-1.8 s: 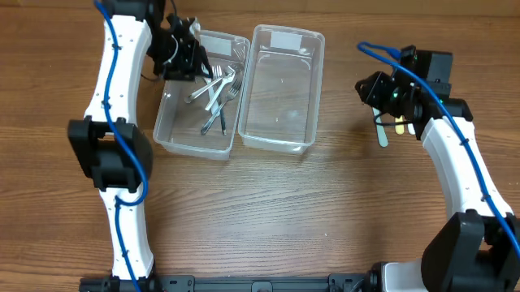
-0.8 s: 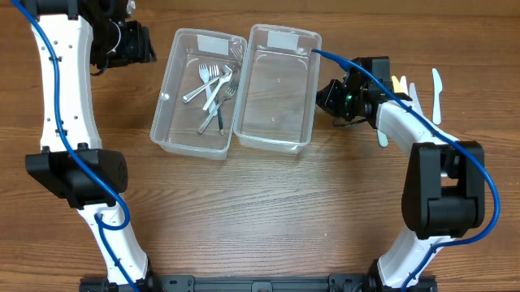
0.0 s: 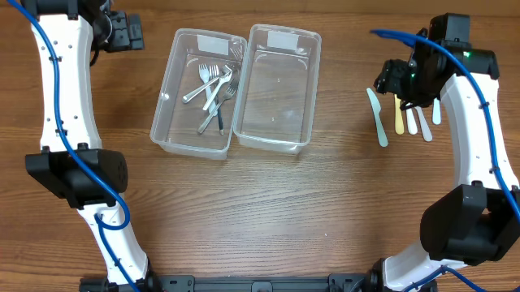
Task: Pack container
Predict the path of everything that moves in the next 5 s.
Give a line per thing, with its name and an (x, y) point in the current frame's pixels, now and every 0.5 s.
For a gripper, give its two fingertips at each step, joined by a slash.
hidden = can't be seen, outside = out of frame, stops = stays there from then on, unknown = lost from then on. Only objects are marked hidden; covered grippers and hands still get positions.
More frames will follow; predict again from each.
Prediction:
teal plastic knife: (377, 117) (377, 117) (377, 117) (377, 117) (377, 117) (377, 117) (380, 117) (383, 113) (384, 106) (351, 65) (299, 61)
robot's right gripper: (376, 84)/(402, 92) (376, 95)/(404, 97) (385, 99)/(410, 104) (376, 110)/(396, 114) (370, 126)/(388, 129) (372, 131)/(389, 134) (374, 136)/(386, 137) (378, 137)/(384, 138) (378, 127)/(383, 128) (356, 81)/(362, 82) (283, 88)/(289, 88)

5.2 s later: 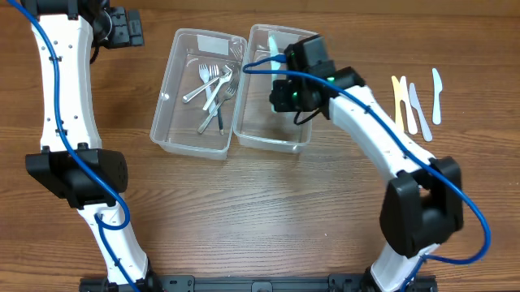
teal plastic knife: (274, 71) (264, 97) stops
yellow plastic knife: (397, 105) (397, 105) (397, 105) (397, 105) (397, 105) (397, 105) (397, 105) (396, 105) (396, 96) (397, 82) (350, 74)
robot's right gripper: (271, 100)/(276, 100) (272, 74)/(298, 74) (409, 40)/(444, 53) (394, 94)/(423, 103) (386, 115)/(413, 121) (382, 115)/(407, 121) (381, 123)/(401, 128) (385, 124)/(402, 128) (389, 128)/(398, 130) (392, 122)/(398, 123) (319, 74)/(326, 74)

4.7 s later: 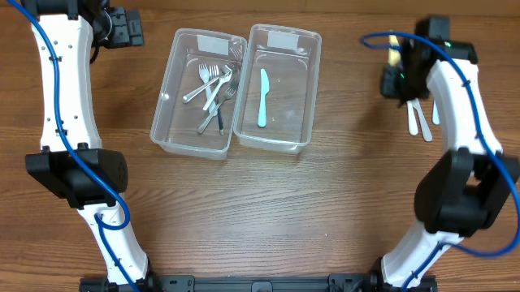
yellow plastic knife: (392, 65) (322, 80) (266, 94) (272, 101) stops
robot's right gripper: (382, 89)/(389, 90) (287, 89)/(293, 90) (261, 105)/(290, 103) (388, 43)/(430, 50) (404, 109)/(432, 119) (400, 111)/(430, 116) (393, 120)/(421, 124) (390, 126)/(417, 130) (397, 133)/(409, 136) (395, 132)/(415, 138) (398, 129)/(415, 132)

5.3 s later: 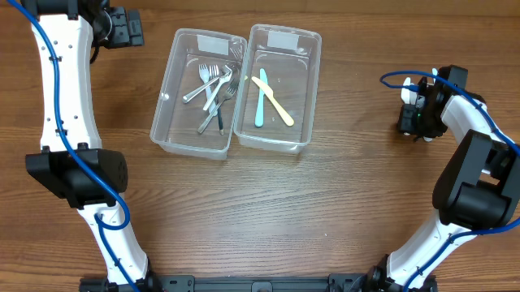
white plastic knife: (407, 106) (409, 101) (416, 87) (357, 93) (294, 101) (267, 106) stops
robot's right gripper: (398, 125)/(413, 128) (403, 127)/(408, 128) (408, 109)/(414, 111) (343, 63)/(349, 63) (271, 105)/(281, 105) (312, 43)/(346, 42) (441, 68)/(478, 78) (414, 113)/(444, 116) (405, 127)/(428, 130) (407, 127)/(429, 130) (411, 124)/(434, 128)

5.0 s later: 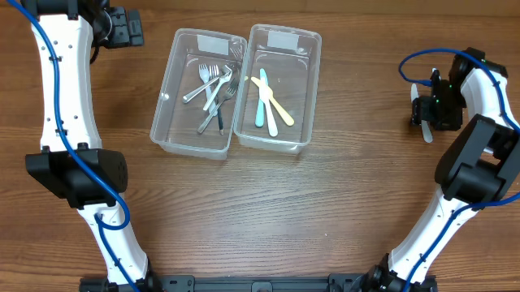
grey plastic knife: (421, 112) (418, 114) (422, 112) (407, 53) (354, 69) (301, 84) (280, 91) stops
robot's right gripper: (411, 124)/(434, 128) (412, 135)/(424, 137) (414, 131)/(421, 133) (398, 72)/(404, 73) (309, 60)/(315, 60) (271, 96)/(288, 94) (345, 31)/(379, 32) (438, 78)/(468, 89) (417, 106)/(443, 114) (422, 114)/(440, 120) (429, 117)/(437, 120)

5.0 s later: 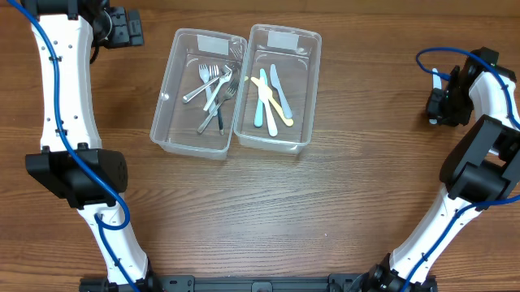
light blue plastic knife: (435, 96) (433, 96) (433, 95) (433, 95) (433, 95) (430, 109) (396, 88) (339, 34) (271, 103) (277, 113) (277, 113)
robot's left gripper: (91, 44)/(136, 38) (91, 44)/(136, 38) (91, 44)/(136, 38) (91, 44)/(136, 38) (91, 44)/(136, 38) (91, 44)/(136, 38) (91, 44)/(136, 37) (91, 44)/(136, 38) (91, 44)/(136, 38) (91, 44)/(136, 38) (114, 56)/(154, 40)
robot's right gripper: (429, 117)/(437, 120) (424, 122)/(429, 123) (419, 105)/(437, 113) (423, 96)/(441, 104) (427, 97)/(435, 101) (424, 114)/(427, 115) (402, 99)/(405, 100) (334, 40)/(337, 40) (260, 89)/(286, 87) (302, 47)/(336, 50) (394, 21)/(436, 39)

